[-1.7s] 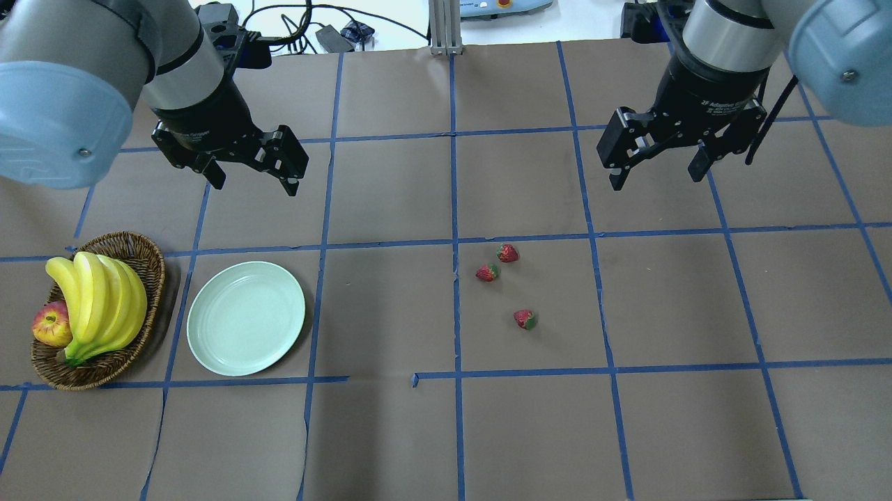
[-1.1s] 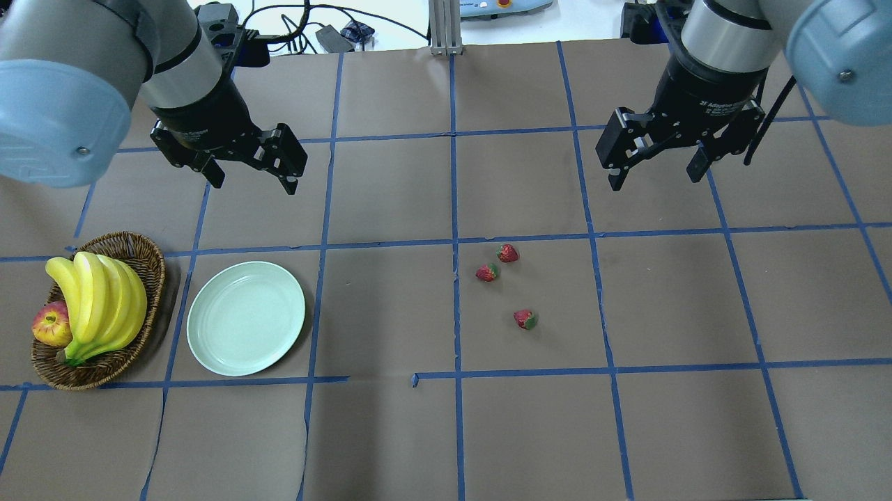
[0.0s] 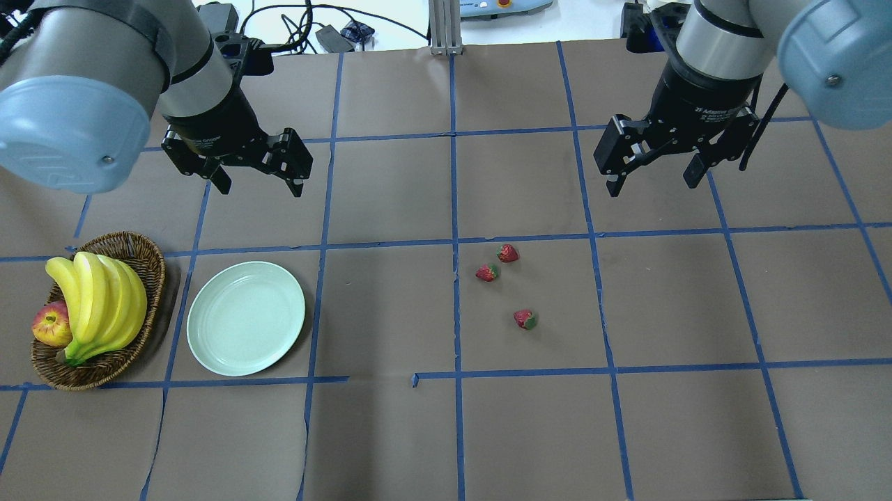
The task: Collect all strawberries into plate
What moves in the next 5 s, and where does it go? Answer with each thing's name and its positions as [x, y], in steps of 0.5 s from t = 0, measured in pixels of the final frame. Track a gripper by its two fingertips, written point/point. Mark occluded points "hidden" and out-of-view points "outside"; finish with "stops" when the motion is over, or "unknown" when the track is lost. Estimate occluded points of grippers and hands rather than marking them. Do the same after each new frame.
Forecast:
red strawberry: [525, 319] [525, 319] [525, 319] [525, 319] [525, 319] [525, 319] [525, 319] [525, 319] [525, 319] [527, 301] [529, 274]
robot's left gripper: [232, 190]/[298, 191] [232, 192]/[298, 192] [235, 192]/[300, 191] [239, 183]/[304, 182] [241, 182]/[305, 180] [245, 183]/[308, 182] [249, 192]/[311, 191] [252, 208]/[313, 207] [253, 211]/[314, 210] [253, 209]/[313, 208] [247, 204]/[308, 203]
robot's right gripper: [614, 191]/[684, 183] [612, 194]/[682, 186] [609, 199]/[677, 191] [588, 211]/[653, 201] [548, 259]/[605, 246] [533, 307]/[581, 287] [511, 324]/[555, 303] [508, 328]/[550, 308] [509, 330]/[543, 313] [520, 325]/[535, 318] [527, 298]/[543, 290]

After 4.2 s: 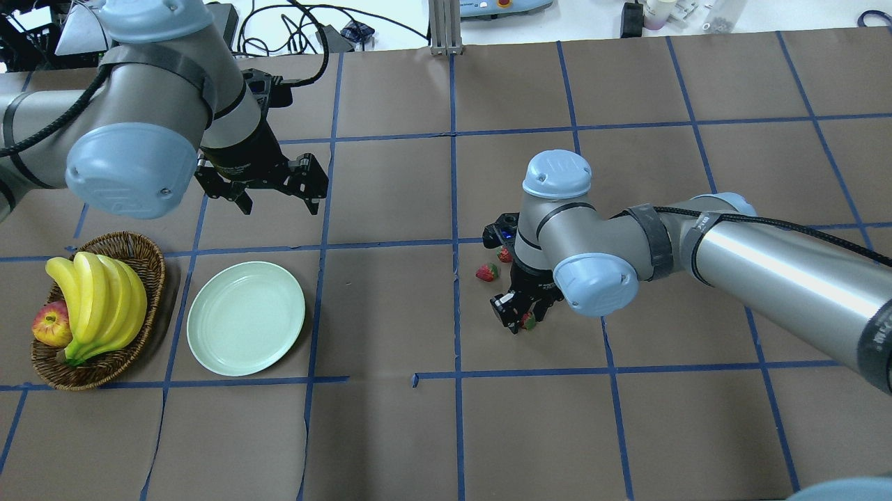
red strawberry: [525, 319] [527, 292] [529, 266] [492, 251] [447, 243] [431, 258] [423, 268] [421, 277] stops
robot's left gripper: [253, 210]/[314, 209] [252, 208]/[313, 207] [237, 202]/[298, 200] [212, 203]/[272, 199] [218, 204]/[277, 200] [228, 203]/[286, 197] [231, 204]/[288, 198] [232, 203]/[289, 197] [233, 200]/[289, 194] stops
robot's right gripper: [513, 329]/[539, 317] [523, 320]/[538, 312] [525, 281]/[541, 273] [484, 244]/[502, 237] [440, 250]/[457, 242] [424, 266]/[440, 258] [419, 275]/[434, 267] [413, 282]/[437, 271] [420, 267]/[467, 245] [498, 232]/[543, 208] [519, 229]/[568, 217]

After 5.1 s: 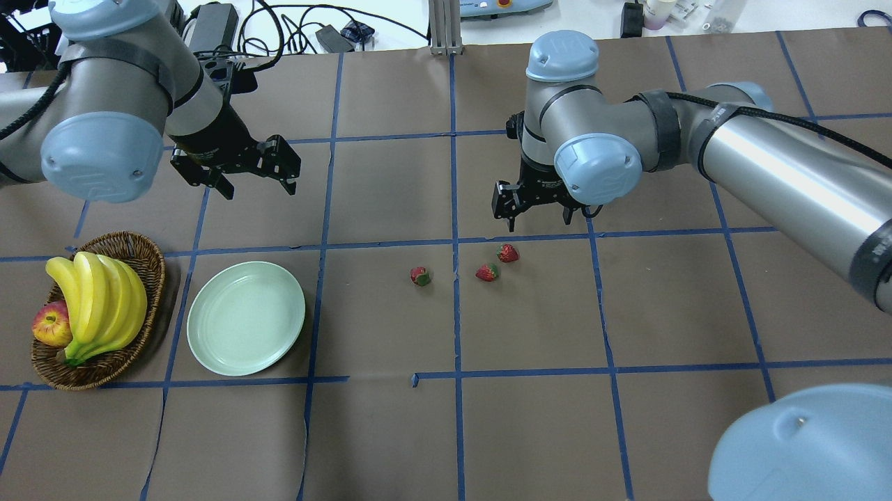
red strawberry: [507, 253] [507, 253] [507, 253] [507, 253] [508, 253] [511, 245] [487, 227] [455, 235] [425, 257] [395, 279] [404, 305]
robot's right gripper: [514, 227]/[565, 220] [498, 225]/[549, 231] [490, 239]/[539, 248] [490, 247]/[536, 255] [493, 250]/[533, 257] [503, 247]/[523, 250] [486, 219]/[508, 222] [425, 239]/[447, 240] [391, 265]/[413, 264] [382, 283]/[403, 282] [372, 286]/[411, 285]

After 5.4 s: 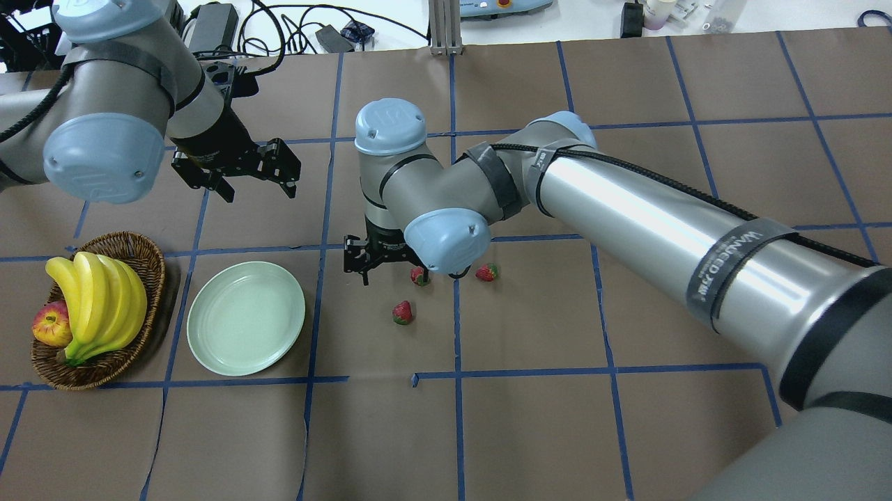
red strawberry: [486, 273] [486, 273] [486, 273] [486, 273] [486, 273] [486, 273] [485, 274] [494, 245] [476, 222] [430, 223] [399, 234]
robot's right gripper: [372, 280]/[425, 277] [433, 249]/[486, 243] [476, 253]/[525, 238] [478, 268]/[522, 249] [468, 281]/[511, 264] [470, 284]/[507, 269] [479, 280]/[495, 273] [488, 252]/[505, 245] [470, 227]/[488, 221] [417, 226]/[435, 220] [390, 241]/[407, 235]

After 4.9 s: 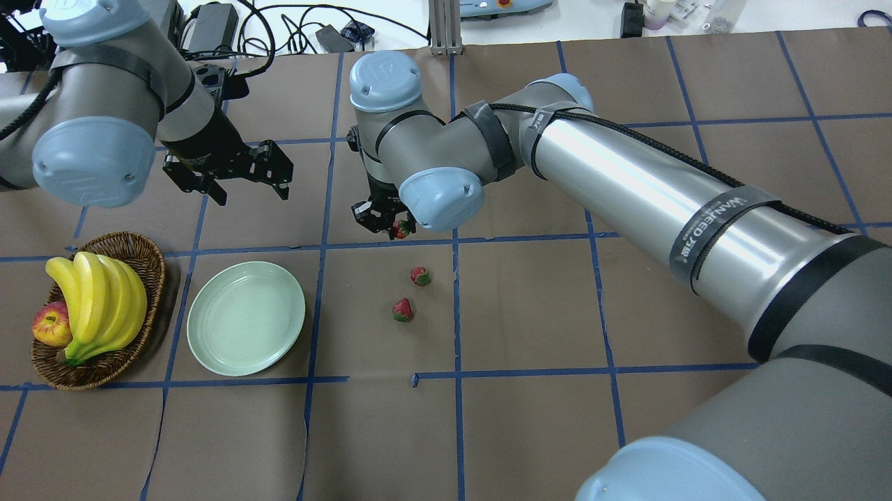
red strawberry: [400, 230] [395, 246] [390, 261] [389, 249] stops
robot's left gripper: [228, 201]/[285, 195] [229, 201]/[285, 195] [229, 201]/[286, 195] [230, 202]/[286, 196] [234, 206]/[290, 199] [267, 215]/[322, 204] [316, 218]/[366, 198] [353, 225]/[394, 199] [374, 240]/[412, 212] [370, 253]/[409, 227] [373, 255]/[404, 235]
robot's right gripper: [394, 235]/[412, 229] [384, 253]/[401, 247] [375, 270]/[407, 259] [376, 265]/[426, 248] [439, 230]/[494, 213] [529, 196]/[591, 179] [577, 185]/[641, 167] [582, 188]/[645, 172] [582, 196]/[643, 179] [580, 204]/[641, 187] [580, 205]/[640, 188]

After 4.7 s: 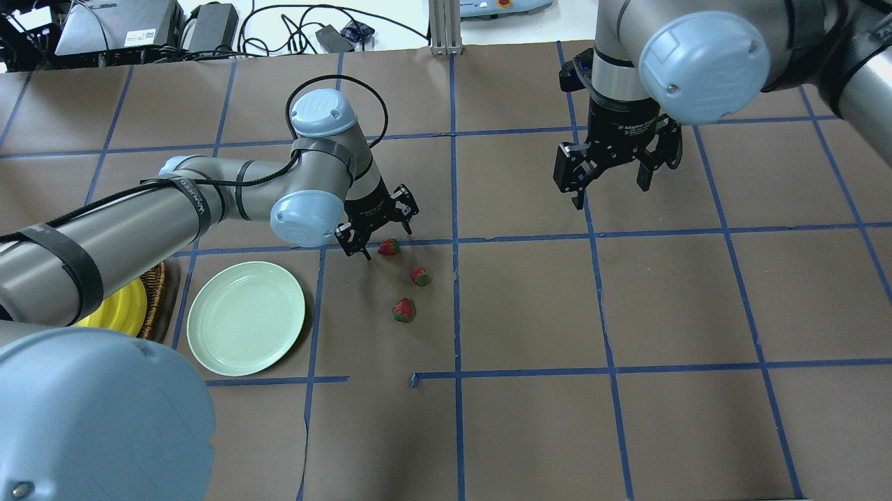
red strawberry: [389, 246] [383, 243] [350, 245] [275, 264] [223, 289] [255, 308] [269, 309] stops
robot's left gripper: [368, 256]/[407, 230] [380, 251]/[397, 240] [348, 246]/[367, 239] [259, 267]/[282, 268] [209, 287]/[231, 291] [205, 284]/[235, 288] [230, 252]/[282, 256] [304, 253]/[356, 245] [367, 258]/[414, 240] [398, 267]/[440, 243] [407, 279]/[447, 257]

